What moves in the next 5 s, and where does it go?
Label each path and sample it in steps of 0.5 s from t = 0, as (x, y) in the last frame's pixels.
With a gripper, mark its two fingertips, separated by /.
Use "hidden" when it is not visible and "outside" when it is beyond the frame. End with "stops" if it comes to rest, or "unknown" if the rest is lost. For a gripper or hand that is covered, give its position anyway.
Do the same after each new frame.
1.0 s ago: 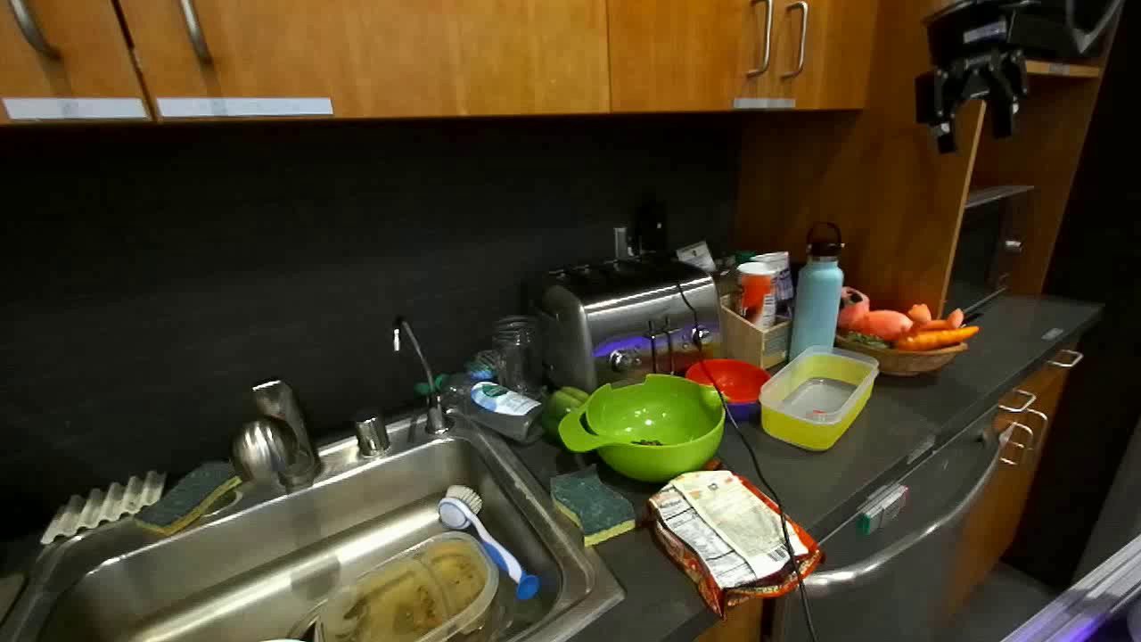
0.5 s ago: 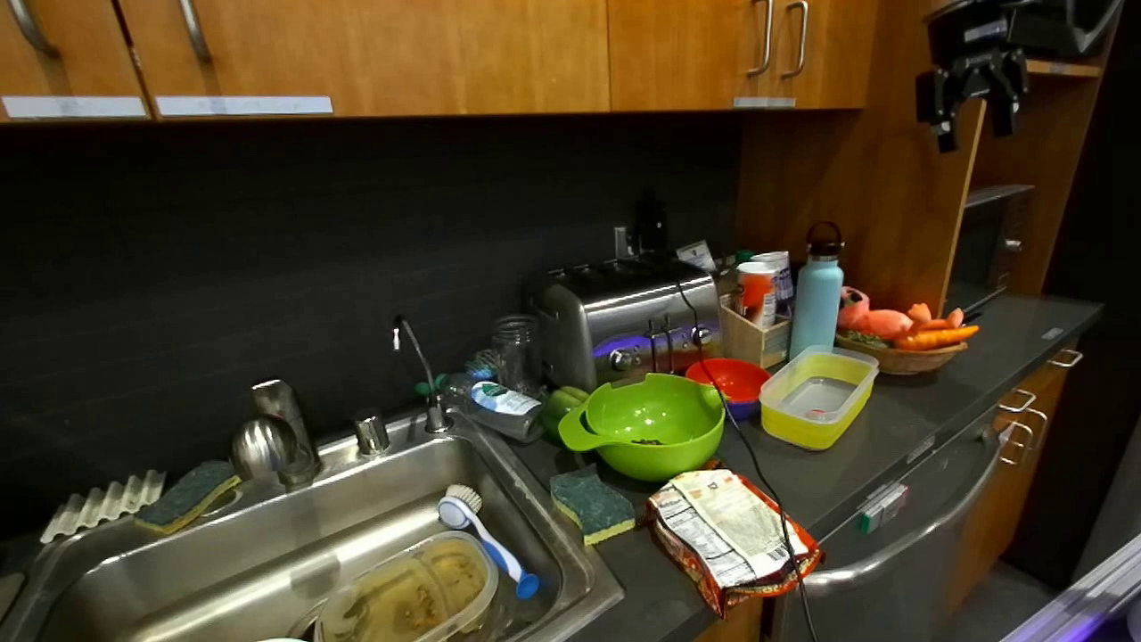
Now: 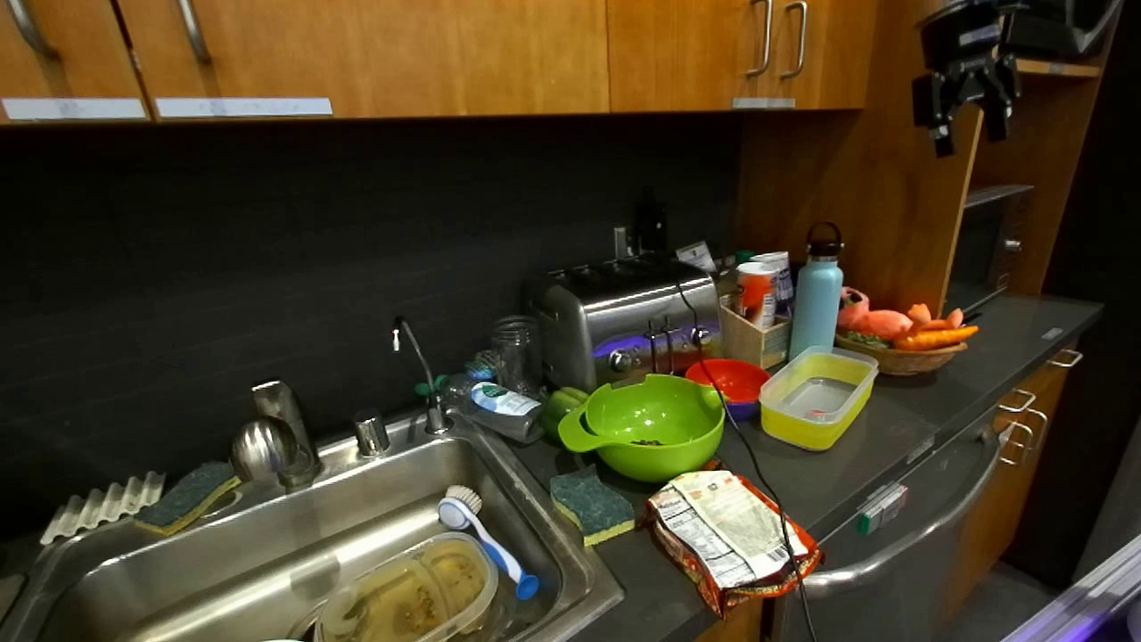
black two-finger robot gripper: (943, 155)/(998, 139) (956, 198)/(989, 181) (950, 227)/(960, 206) (939, 235)/(937, 215) (967, 220)/(936, 217) (980, 215)/(938, 219) (938, 251)/(893, 243) (879, 300)/(827, 280) (847, 333)/(797, 309) (830, 332)/(782, 305) (815, 330)/(768, 301)

